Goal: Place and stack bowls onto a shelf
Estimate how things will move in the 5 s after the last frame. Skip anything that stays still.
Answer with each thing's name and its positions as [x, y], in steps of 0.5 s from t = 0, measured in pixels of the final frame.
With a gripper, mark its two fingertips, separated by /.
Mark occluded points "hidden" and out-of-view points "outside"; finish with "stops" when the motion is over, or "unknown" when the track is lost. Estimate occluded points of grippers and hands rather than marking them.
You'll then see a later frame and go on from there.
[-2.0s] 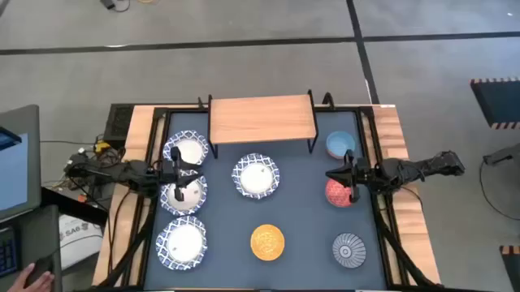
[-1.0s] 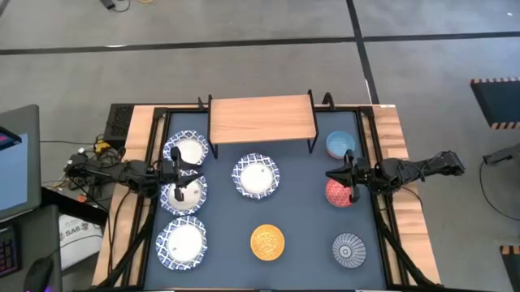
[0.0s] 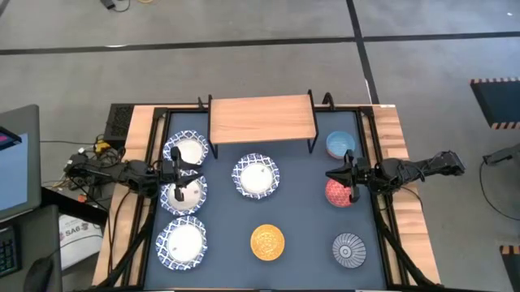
robot's left gripper: [203, 168]/[203, 174] [200, 158]/[202, 164] [199, 155]/[200, 158] [202, 158]/[204, 160] [202, 145]/[205, 147] [196, 124]/[202, 126] [188, 122]/[196, 124] [181, 131]/[190, 132] [178, 128]/[187, 132] [177, 133]/[185, 138] [177, 137]/[182, 141]
robot's right gripper: [327, 175]/[326, 173] [327, 175]/[326, 173] [326, 173]/[326, 171] [338, 139]/[338, 138] [338, 135]/[338, 135] [330, 135]/[330, 135] [320, 126]/[321, 126] [307, 136]/[308, 135] stops

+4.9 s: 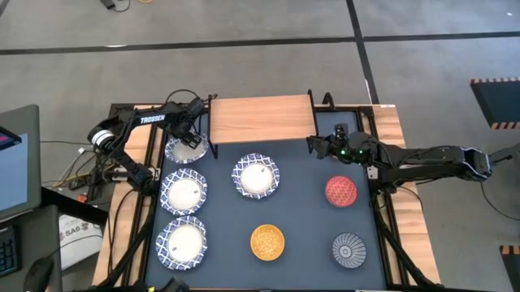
blue patterned white bowl: [187, 147] [185, 148] [184, 153] [178, 131] [204, 91] [224, 108] [239, 121] stops
blue patterned white bowl: [256, 176] [256, 176] [256, 176] [256, 176] [256, 176] [256, 176] [255, 176] [253, 176] [251, 176] [248, 175] [249, 166]
robot's left gripper: [177, 136]/[183, 141] [179, 139]/[180, 140] [173, 142]/[174, 143] [164, 116]/[165, 116] [187, 71]/[188, 71] [224, 98]/[224, 99] [218, 101]/[223, 105] [216, 82]/[224, 90] [231, 122]/[236, 132] [222, 114]/[228, 124] [233, 130]/[236, 141]
robot's right gripper: [306, 139]/[309, 137] [306, 139]/[309, 138] [305, 144]/[308, 143] [304, 150]/[307, 149] [304, 150]/[307, 149] [304, 149]/[307, 148] [300, 165]/[304, 164] [283, 174]/[291, 172] [269, 182]/[276, 179] [268, 177]/[268, 177] [270, 167]/[270, 167]

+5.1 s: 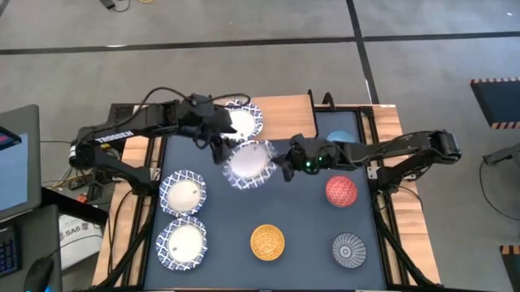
blue patterned white bowl: [249, 164] [253, 157] [251, 157] [242, 115] [238, 112] [237, 117] stops
robot's left gripper: [238, 132]/[241, 143] [241, 126]/[246, 137] [247, 140]/[248, 143] [236, 91]/[236, 91] [233, 98]/[233, 98] [229, 100]/[230, 101] [217, 91]/[223, 97] [228, 107]/[232, 114] [225, 104]/[230, 111] [210, 121]/[216, 127] [200, 174]/[205, 179]
robot's right gripper: [271, 161]/[271, 161] [274, 156]/[274, 156] [274, 155]/[274, 155] [283, 141]/[286, 138] [292, 141]/[297, 138] [292, 143]/[297, 140] [292, 142]/[297, 140] [292, 145]/[296, 143] [290, 153]/[294, 150] [267, 173]/[268, 168] [259, 199]/[259, 192]

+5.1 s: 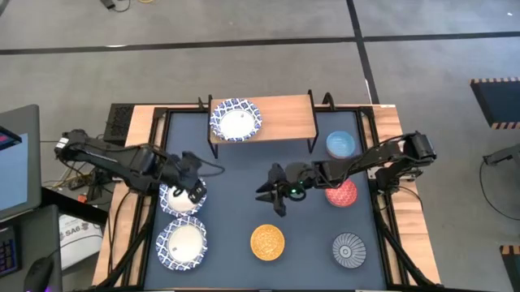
blue patterned white bowl: [183, 193] [183, 193] [183, 193] [183, 193] [182, 192] [180, 191] [178, 190] [179, 193] [179, 192] [183, 184] [195, 175]
robot's left gripper: [199, 179]/[203, 184] [201, 193]/[203, 199] [190, 197]/[192, 203] [192, 200]/[194, 206] [200, 198]/[202, 204] [198, 199]/[200, 204] [199, 199]/[199, 199] [201, 195]/[201, 196] [198, 194]/[202, 204] [198, 200]/[198, 202] [207, 195]/[207, 195]
robot's right gripper: [255, 200]/[255, 193] [231, 184]/[236, 180] [222, 191]/[228, 189] [208, 194]/[213, 193] [231, 183]/[237, 181] [247, 165]/[253, 162] [240, 193]/[246, 190] [236, 189]/[242, 186] [233, 188]/[239, 185] [233, 190]/[239, 187] [234, 192]/[240, 189]

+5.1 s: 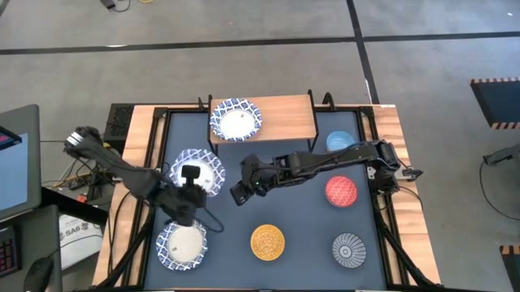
blue patterned white bowl: [197, 173] [208, 148] [224, 134] [240, 119] stops
robot's left gripper: [206, 195]/[206, 195] [212, 173]/[212, 173] [236, 136]/[236, 136] [245, 131]/[245, 134] [236, 122]/[238, 131] [210, 147]/[215, 154] [199, 171]/[205, 177] [192, 179]/[199, 185] [192, 190]/[199, 196] [184, 204]/[187, 213] [180, 213]/[182, 222]
robot's right gripper: [235, 191]/[241, 187] [254, 180]/[259, 175] [274, 176]/[280, 171] [280, 177]/[285, 172] [275, 155]/[281, 150] [251, 122]/[255, 118] [231, 114]/[234, 111] [234, 115]/[237, 112] [234, 120]/[238, 116] [237, 108]/[240, 104] [266, 151]/[268, 145]

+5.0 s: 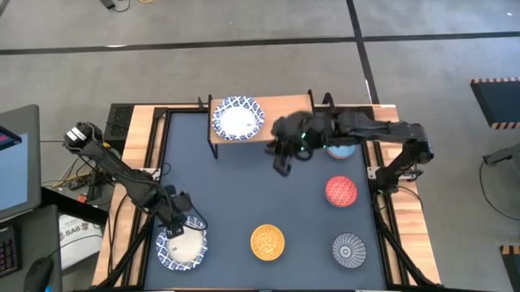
blue patterned white bowl: [181, 243] [203, 233] [225, 221] [234, 208] [243, 194] [240, 159] [238, 124] [238, 115] stops
robot's left gripper: [180, 213]/[182, 222] [197, 223]/[198, 224] [221, 201]/[221, 201] [227, 188]/[227, 188] [225, 176]/[228, 184] [232, 159]/[232, 160] [221, 112]/[221, 112] [222, 111]/[223, 112] [213, 94]/[220, 99] [234, 102]/[239, 109] [232, 117]/[237, 124]
robot's right gripper: [266, 151]/[268, 145] [259, 196]/[262, 192] [246, 209]/[251, 203] [248, 210]/[250, 208] [264, 190]/[264, 190] [268, 175]/[269, 172] [276, 159]/[280, 155] [281, 176]/[286, 172] [284, 180]/[288, 175] stops

